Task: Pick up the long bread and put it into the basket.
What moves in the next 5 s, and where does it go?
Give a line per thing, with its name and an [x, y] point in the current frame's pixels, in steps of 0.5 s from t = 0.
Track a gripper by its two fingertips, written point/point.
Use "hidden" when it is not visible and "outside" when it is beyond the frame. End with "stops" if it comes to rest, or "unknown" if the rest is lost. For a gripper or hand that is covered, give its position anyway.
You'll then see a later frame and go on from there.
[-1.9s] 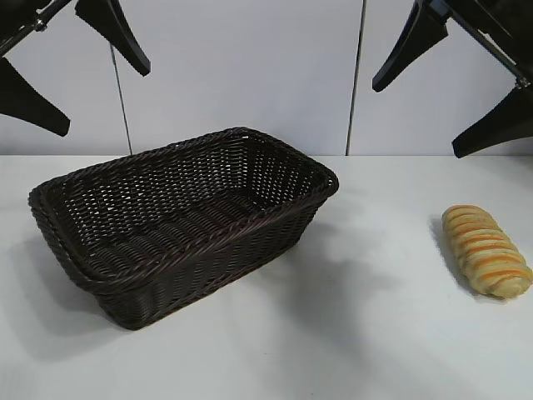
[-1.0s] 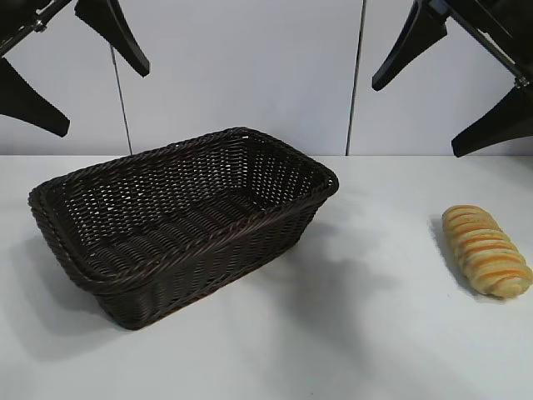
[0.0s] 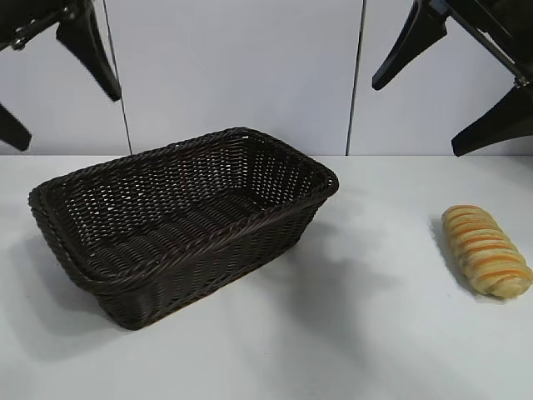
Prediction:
dark wicker basket: [182, 223] [182, 223] [185, 226] [201, 235] [213, 205] [212, 177] [247, 220] [253, 235] [256, 238] stops
left gripper: [117, 97]/[27, 144] [116, 173]/[25, 220] [111, 236]/[32, 276] [91, 259]/[65, 268] [99, 219]/[78, 223] [99, 175]/[80, 180] [132, 208]/[113, 212] [145, 228]/[127, 232] [150, 221]/[126, 228] [152, 178]/[86, 194] [92, 130]/[32, 148]

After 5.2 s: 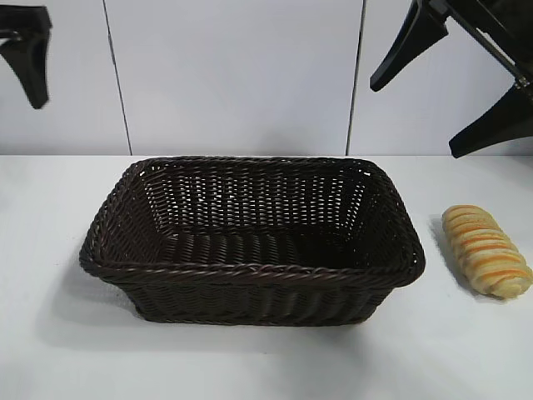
right gripper: [373, 87]/[452, 152] [373, 87]/[452, 152] [373, 88]/[451, 151] [373, 88]/[451, 150] [373, 88]/[451, 150] [373, 88]/[451, 150] [373, 88]/[451, 150] [373, 88]/[451, 150] [376, 85]/[454, 145] [410, 51]/[491, 93] [522, 84]/[531, 101]

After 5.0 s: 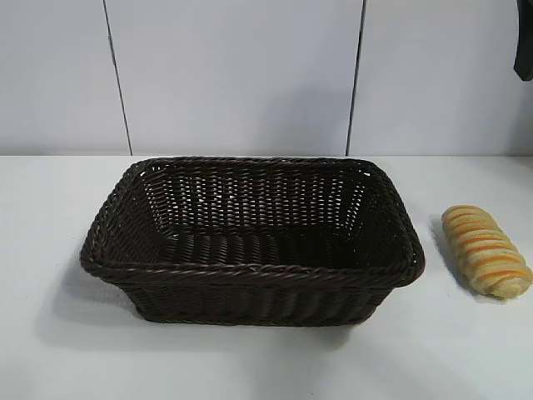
long striped bread: [486, 252] [486, 252] [486, 252] [486, 252] [487, 251] [491, 215] [501, 133] [384, 102] [299, 150] [273, 218] [272, 234]
right gripper: [524, 78]/[531, 96] [507, 148]/[531, 157] [490, 218]/[531, 218] [472, 232]/[531, 227] [479, 242]/[518, 236] [488, 212]/[515, 205] [500, 129]/[526, 122] [380, 101]/[402, 91] [300, 155]/[316, 142] [276, 223]/[290, 210] [264, 234]/[283, 214]

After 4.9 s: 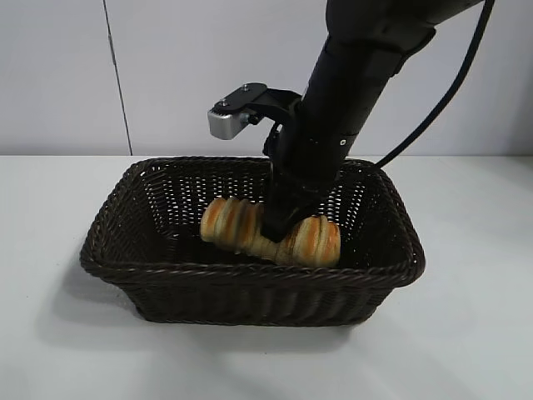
right gripper: [272, 239]/[286, 224] [246, 214]/[281, 181] [330, 134]/[387, 113] [417, 64]/[495, 54] outside outside outside outside outside outside outside

